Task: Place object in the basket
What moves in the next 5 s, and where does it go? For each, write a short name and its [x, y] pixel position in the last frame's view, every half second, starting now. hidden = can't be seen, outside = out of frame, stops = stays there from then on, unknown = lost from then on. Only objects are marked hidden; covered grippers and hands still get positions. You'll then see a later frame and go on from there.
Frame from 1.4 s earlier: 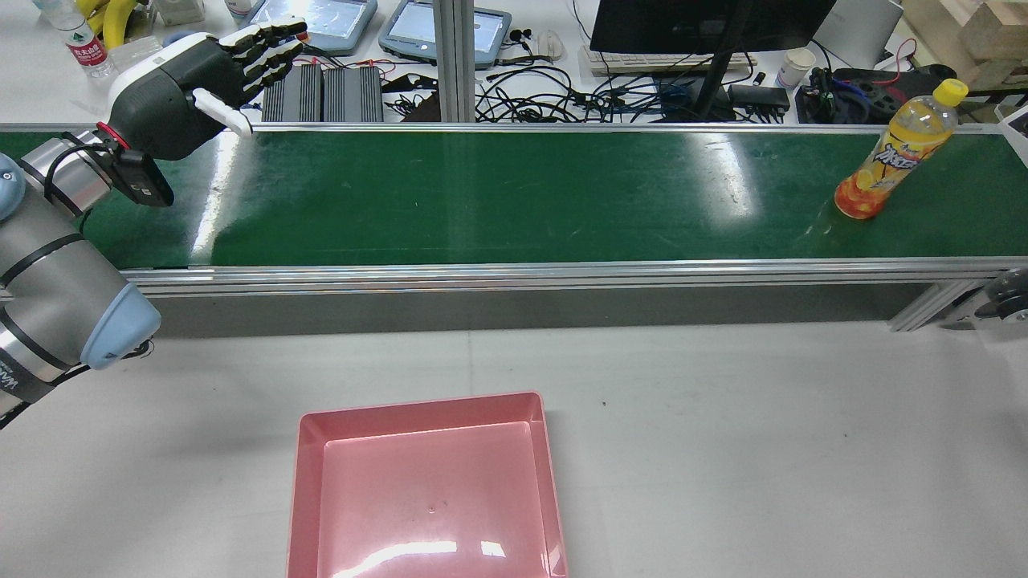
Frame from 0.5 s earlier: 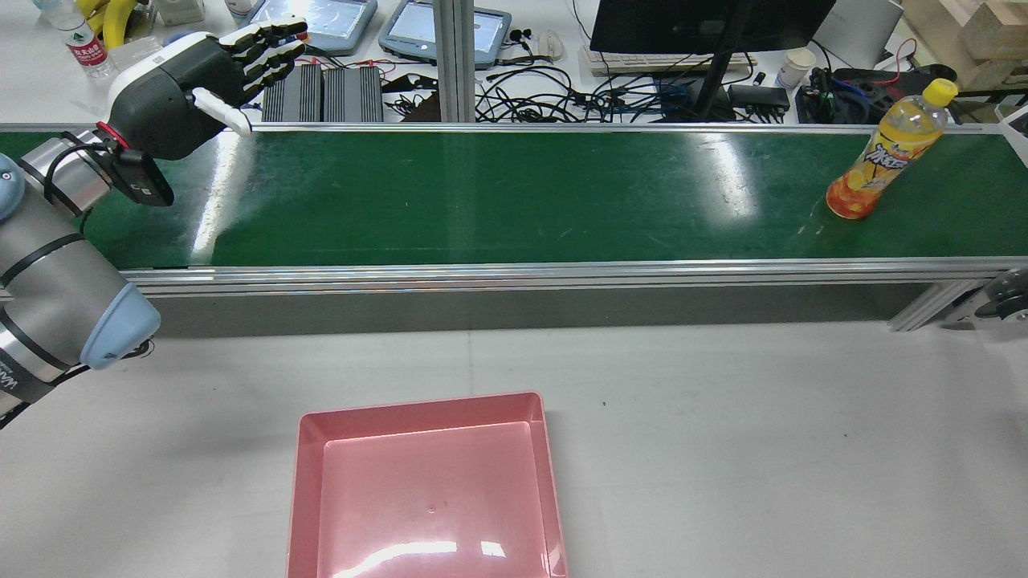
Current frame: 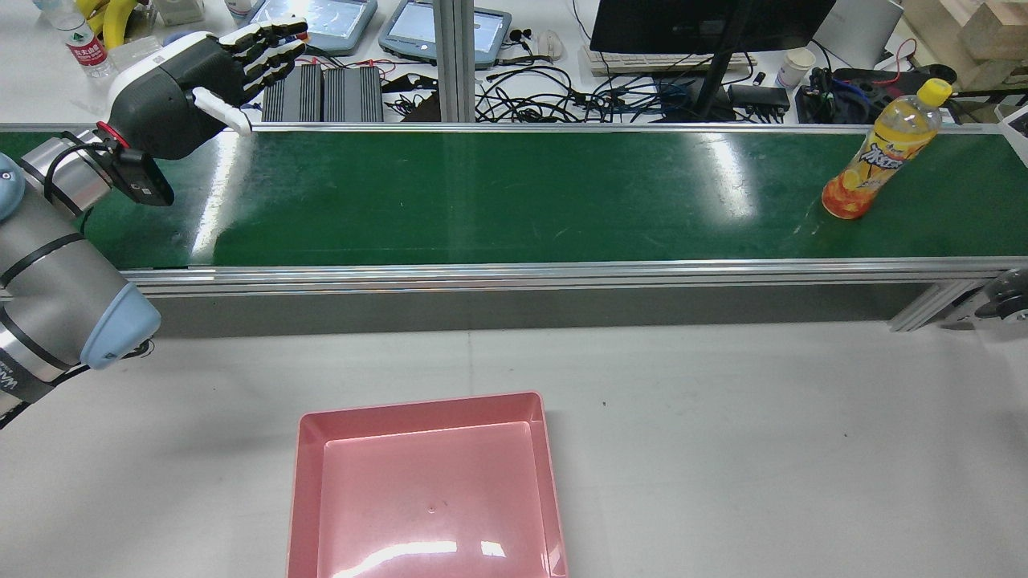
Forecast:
yellow-capped drink bottle: [883, 151] [878, 151] [873, 151] [867, 151] [862, 151] [856, 151] [850, 151] [845, 151] [839, 151] [834, 150] [828, 149]

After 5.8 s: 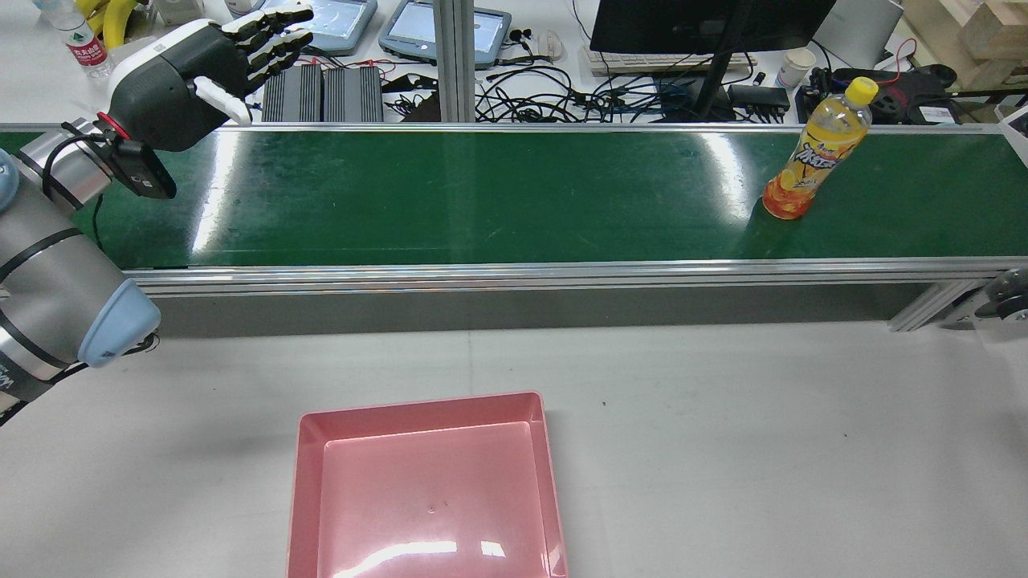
yellow-capped drink bottle: [819, 149] [813, 149] [808, 149] [802, 149] [797, 149] [790, 149] [784, 149] [779, 149] [773, 149] [767, 149] [762, 149]

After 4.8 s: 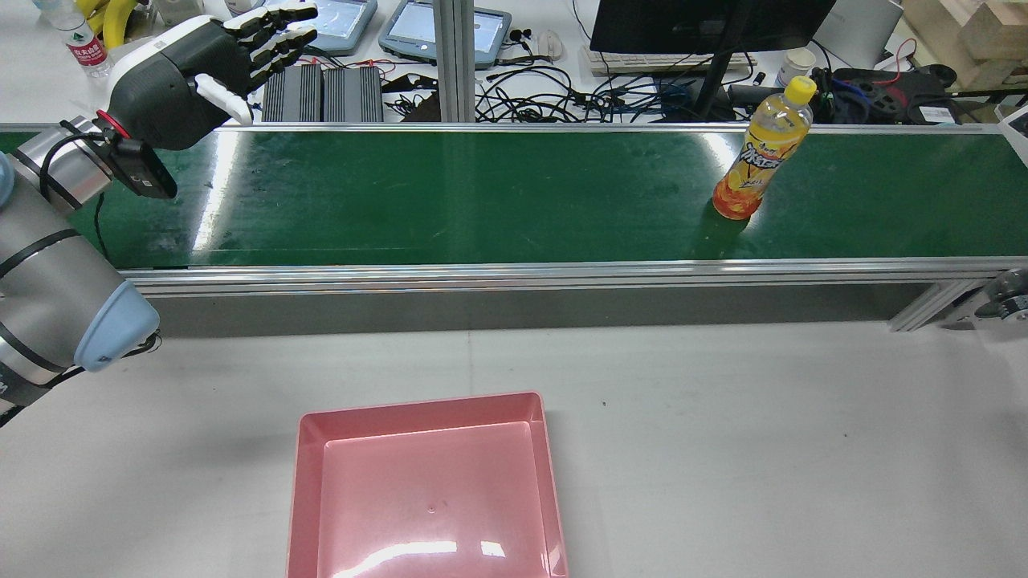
yellow-capped drink bottle: [763, 149] [758, 149] [752, 149] [745, 149] [740, 149] [734, 149] [728, 149] [723, 149] [718, 149] [711, 149] [705, 149]

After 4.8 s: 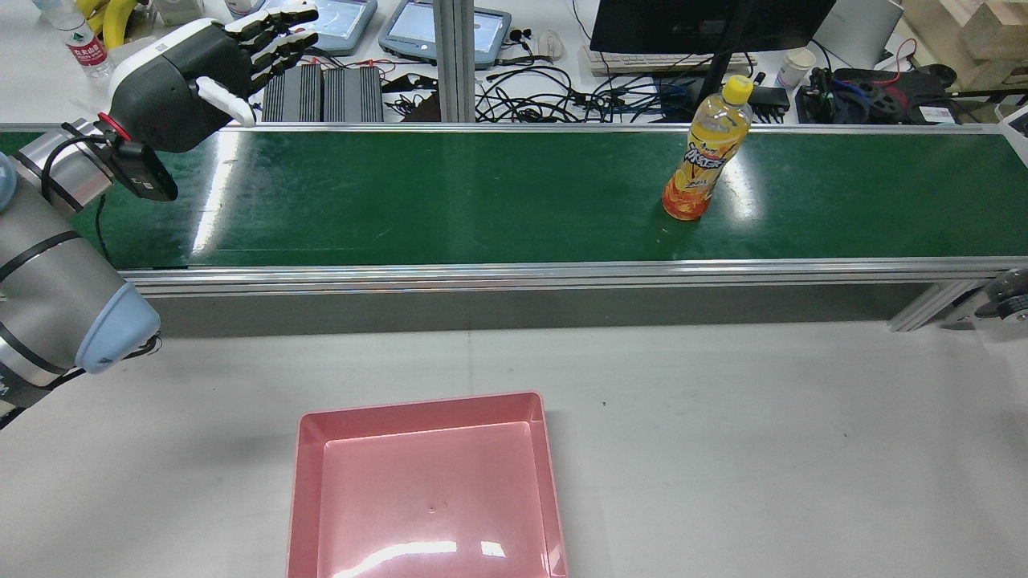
yellow-capped drink bottle: [707, 149] [700, 149] [694, 149] [689, 149] [683, 149] [677, 149] [671, 149] [665, 149] [658, 149] [653, 149] [647, 149]

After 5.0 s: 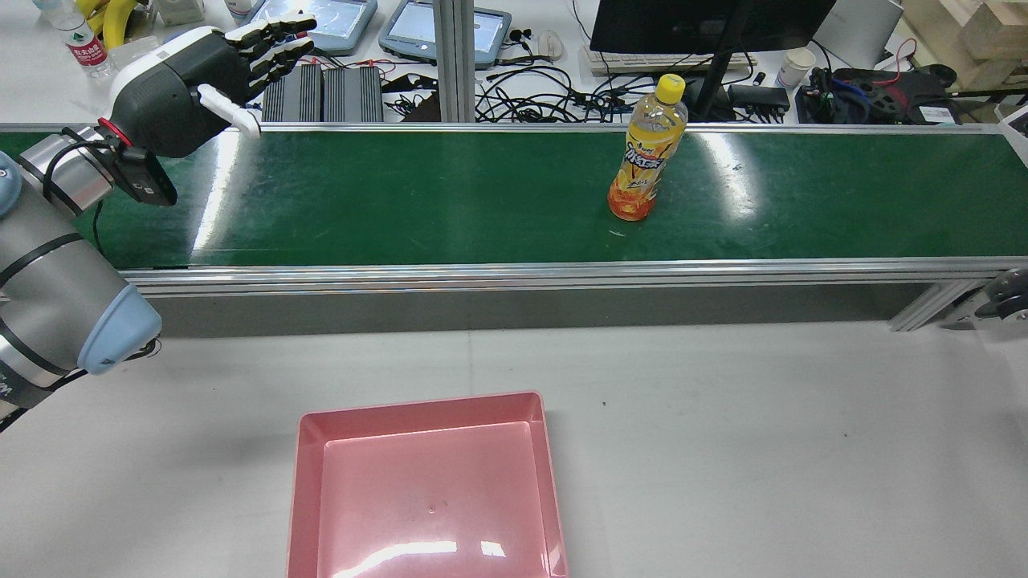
yellow-capped drink bottle: [647, 149] [641, 149] [636, 149] [630, 149] [623, 149] [618, 149] [612, 149] [606, 149] [600, 149] [594, 149] [587, 149]

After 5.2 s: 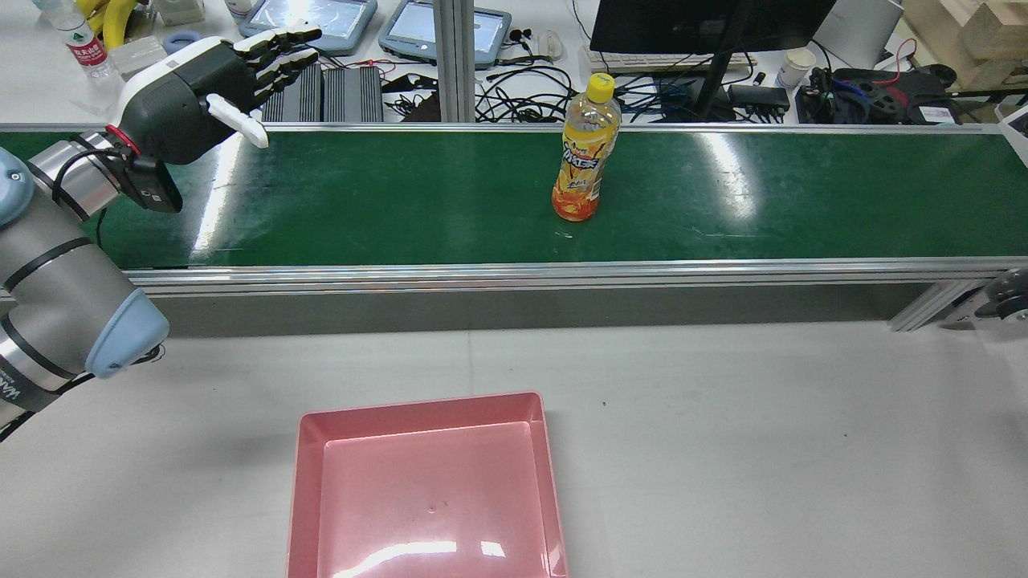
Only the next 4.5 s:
yellow-capped drink bottle: [585, 149] [578, 149] [573, 149] [567, 149] [560, 149] [554, 149] [549, 149] [543, 149] [537, 149] [531, 149]

